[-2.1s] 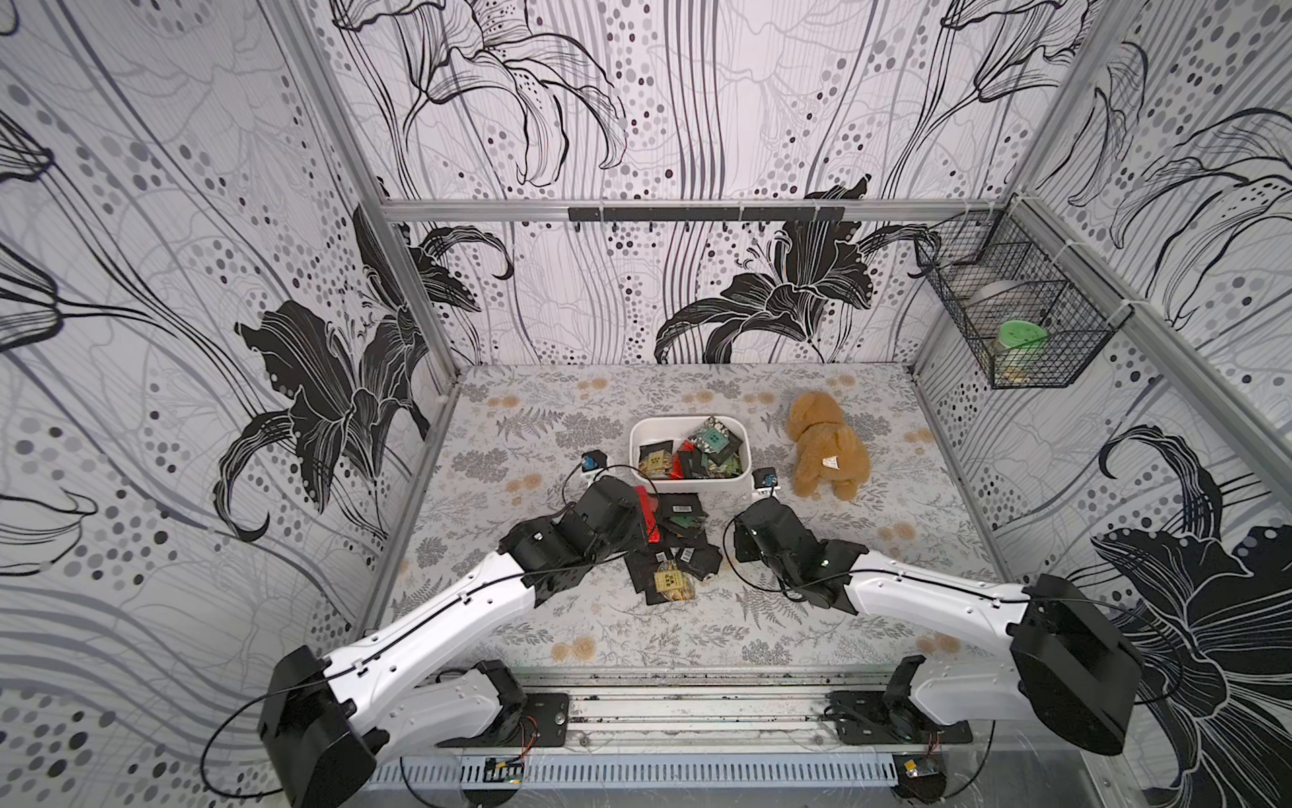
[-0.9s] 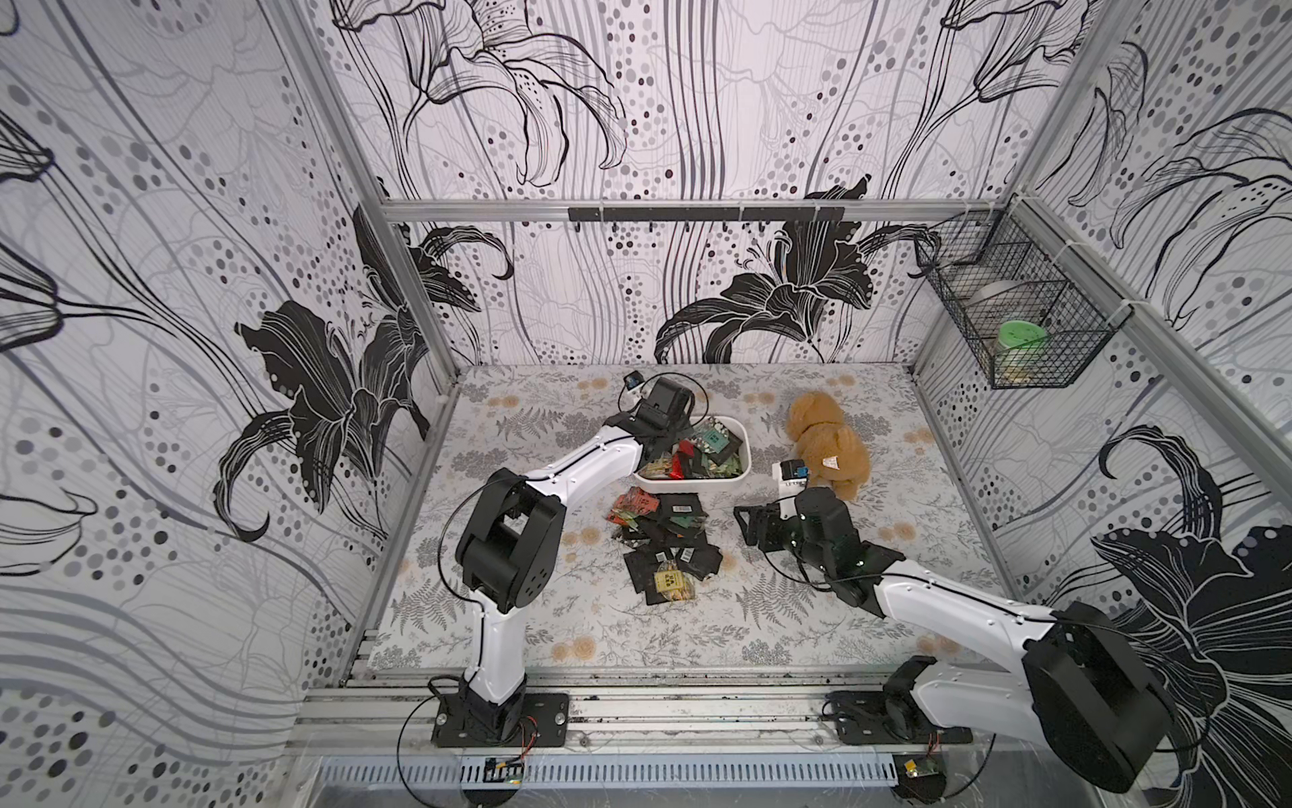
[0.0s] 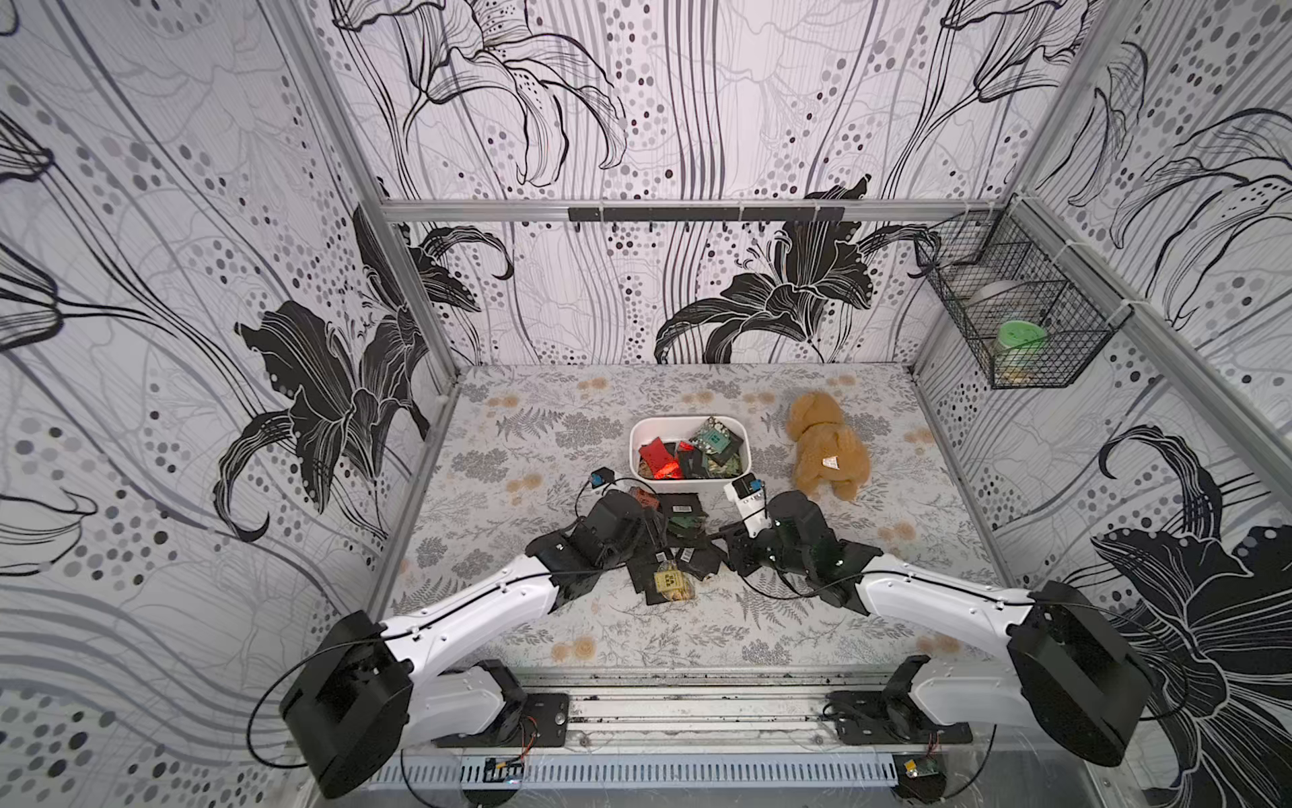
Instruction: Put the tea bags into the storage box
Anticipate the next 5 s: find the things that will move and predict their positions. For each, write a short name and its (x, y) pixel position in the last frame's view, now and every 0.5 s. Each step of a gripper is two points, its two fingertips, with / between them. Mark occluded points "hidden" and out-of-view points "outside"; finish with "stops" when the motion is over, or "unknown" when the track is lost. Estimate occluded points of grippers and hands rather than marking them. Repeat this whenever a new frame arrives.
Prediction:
yellow tea bag: (672, 584) (672, 584) (672, 584) (672, 584) (672, 584) (672, 584) (668, 581) (663, 544) (664, 493) hidden (676, 459)
robot's left gripper: (636, 532)/(665, 523) (633, 591)/(653, 585) (635, 597)/(654, 590) (643, 595)/(659, 588) (648, 593)/(659, 587) (655, 589)/(663, 583) (663, 587)/(663, 587) (652, 553)/(652, 553) (672, 457)/(672, 457) (683, 432)/(683, 432) (629, 434)/(661, 417)
robot's right gripper: (705, 541)/(720, 532) (689, 564)/(694, 560) (690, 566)/(695, 563) (685, 566)/(690, 563) (685, 567)/(689, 563) (683, 568)/(687, 564) (684, 569)/(688, 565) (705, 549)/(717, 541) (760, 525)/(775, 524) (748, 527)/(761, 526) (741, 534)/(753, 532)

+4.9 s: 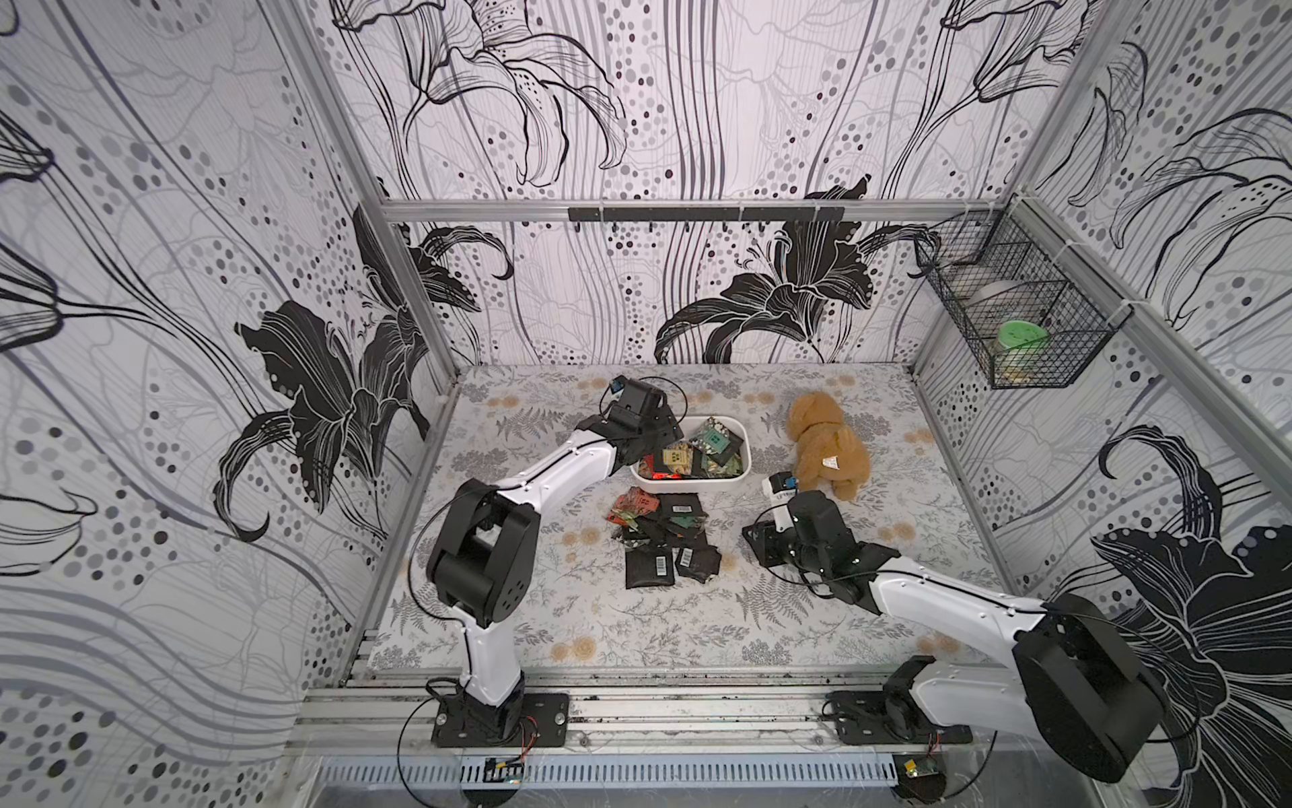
black tea bag: (698, 560) (698, 560) (698, 560) (698, 560) (698, 560) (698, 560) (697, 563) (689, 563) (684, 503) (679, 475) (677, 456)
robot's left gripper: (640, 439)/(671, 423) (615, 495)/(646, 479) (661, 555)/(685, 548) (667, 565)/(684, 560) (671, 567)/(686, 563) (684, 570)/(695, 567) (693, 567)/(693, 567) (685, 584)/(686, 584) (673, 512)/(673, 512) (672, 450)/(672, 450) (670, 450)/(670, 450)
robot's right gripper: (742, 532)/(755, 530) (730, 540)/(741, 537) (708, 541)/(717, 538) (710, 548)/(718, 545) (710, 550)/(717, 547) (708, 553)/(715, 550) (710, 552)/(717, 549) (722, 536)/(753, 525) (735, 533)/(780, 525) stops

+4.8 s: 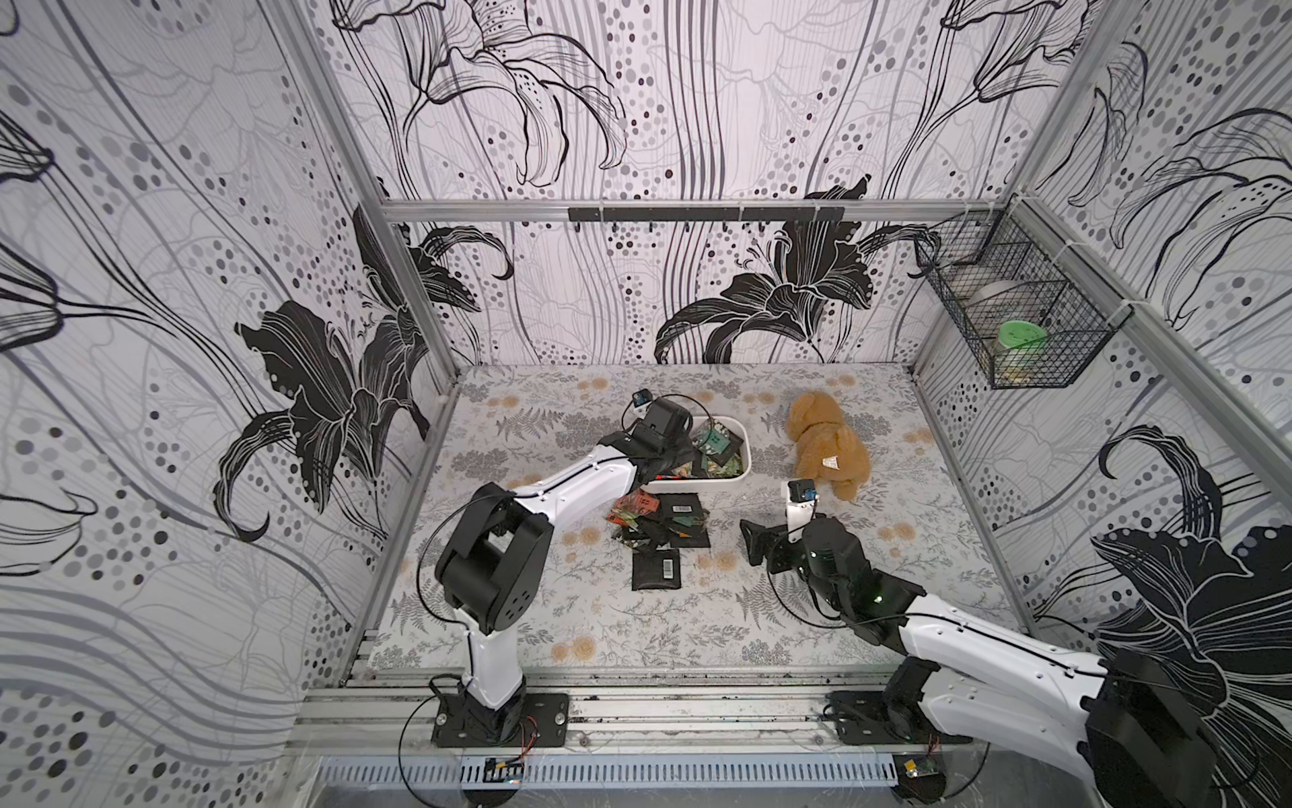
black tea bag: (656, 570) (656, 570) (656, 570) (656, 570) (656, 570) (656, 570) (656, 570) (661, 577) (666, 529) (670, 485) hidden
robot's left gripper: (671, 446)/(671, 446) (648, 457)/(674, 448) (596, 512)/(630, 499) (600, 579)/(626, 566) (611, 579)/(636, 568) (632, 575)/(651, 565) (655, 576)/(666, 570) (656, 582)/(657, 582) (636, 569)/(638, 568) (670, 468)/(671, 468) (683, 439)/(685, 438)
robot's right gripper: (741, 525)/(785, 514) (726, 541)/(766, 523) (693, 561)/(720, 541) (666, 564)/(672, 558) (669, 567)/(675, 561) (669, 568)/(675, 563) (667, 568)/(671, 564) (667, 573)/(673, 568) (696, 555)/(714, 540) (717, 540)/(752, 521) (721, 537)/(758, 518)

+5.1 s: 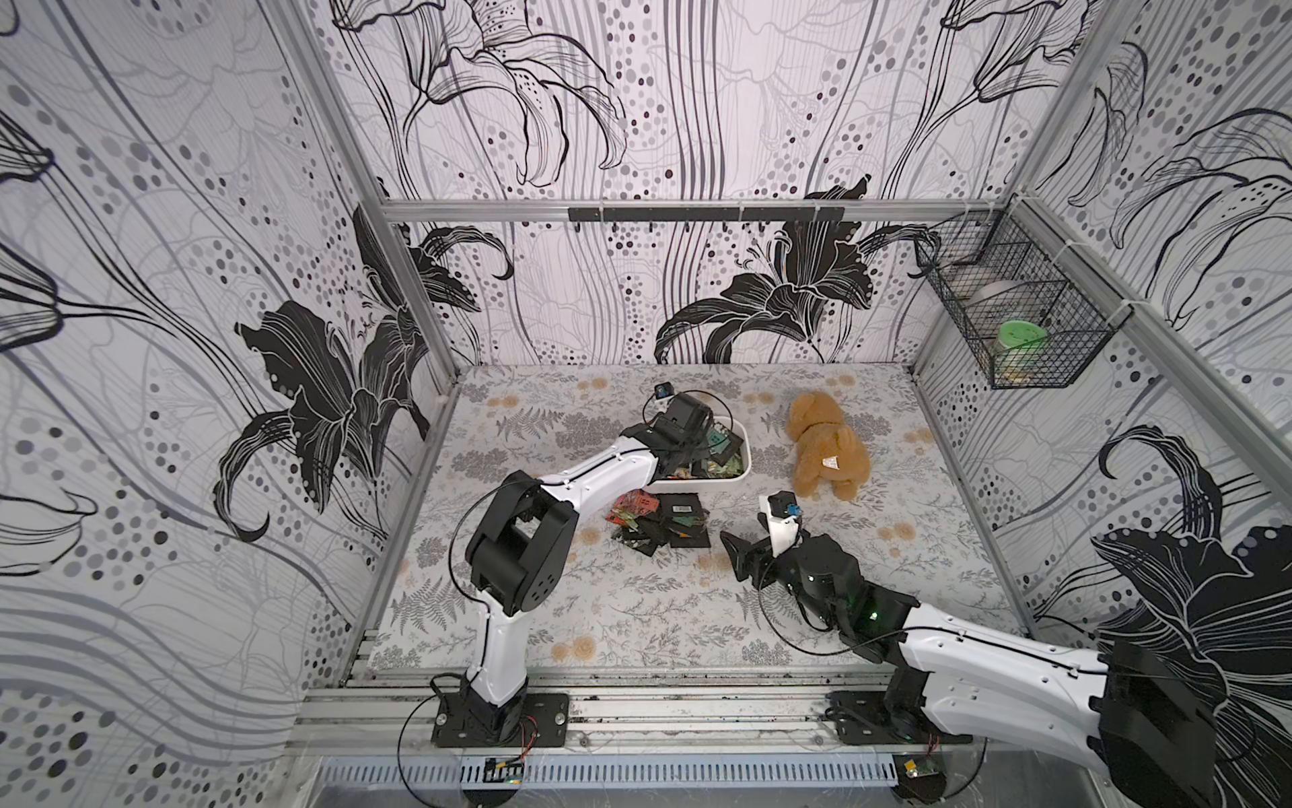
robot's left gripper: (681, 439)/(682, 439) (640, 456)/(668, 449) (601, 506)/(626, 497) (611, 507)/(628, 498) (629, 500)/(642, 491) (659, 507)/(671, 496) (659, 509)/(670, 498) (656, 511)/(667, 499) (661, 510)/(671, 499) (666, 502)/(673, 495) (671, 506)/(674, 502)
robot's right gripper: (721, 536)/(758, 518) (719, 544)/(757, 525) (698, 546)/(733, 526) (673, 505)/(695, 496) (676, 504)/(699, 496) stops

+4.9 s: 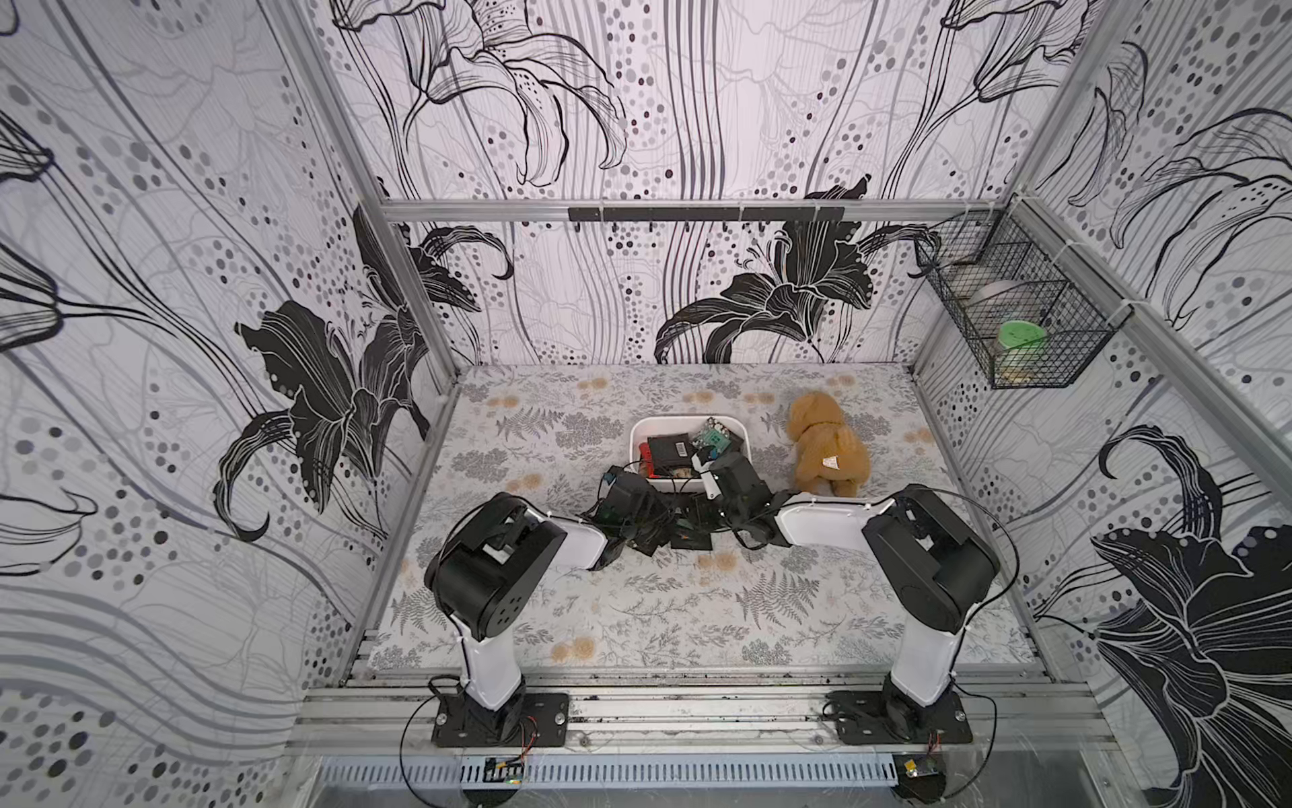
black tea bag: (680, 511) (674, 517) (669, 523) (663, 485) hidden (674, 454) stops
robot's left gripper: (670, 507)/(674, 502) (672, 508)/(672, 508) (671, 528)/(671, 528) (644, 498)/(644, 498) (667, 433)/(667, 433) (650, 447)/(668, 442) (622, 489)/(649, 479) (658, 537)/(676, 532) (672, 529)/(684, 527) stops
robot's right gripper: (683, 509)/(701, 504) (682, 509)/(701, 504) (690, 504)/(710, 498) (709, 494)/(730, 489) (711, 490)/(734, 485) (713, 491)/(736, 485) (705, 508)/(726, 499) (708, 540)/(720, 534) (707, 545)/(716, 541) stops

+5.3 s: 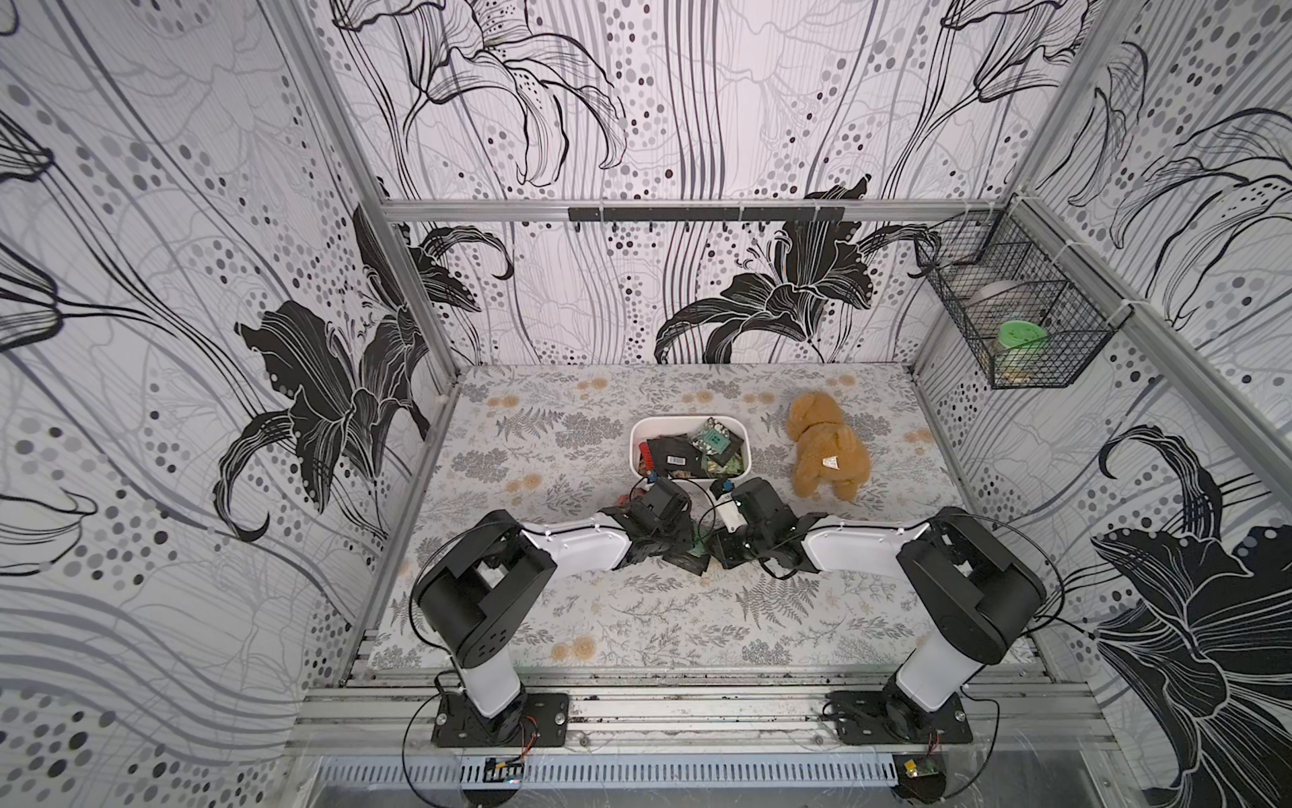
dark tea bag with green label: (688, 545) (691, 545) (693, 545) (693, 532) (689, 498) (685, 465) (683, 446) stops
robot's left gripper: (679, 535)/(689, 534) (682, 534)/(693, 533) (683, 537)/(693, 535) (692, 537)/(693, 537) (688, 522)/(688, 522) (675, 447)/(675, 447) (674, 439)/(674, 439) (642, 443)/(667, 433) (643, 523)/(667, 520) (662, 549)/(682, 546) (662, 558)/(681, 555)
robot's right gripper: (705, 548)/(713, 545) (705, 548)/(712, 545) (703, 547)/(710, 544) (703, 546)/(709, 544) (725, 527)/(735, 523) (736, 519)/(761, 511) (736, 520)/(762, 513) (726, 531)/(750, 523) (710, 535)/(720, 530) (705, 544)/(709, 541) (704, 547)/(708, 545)

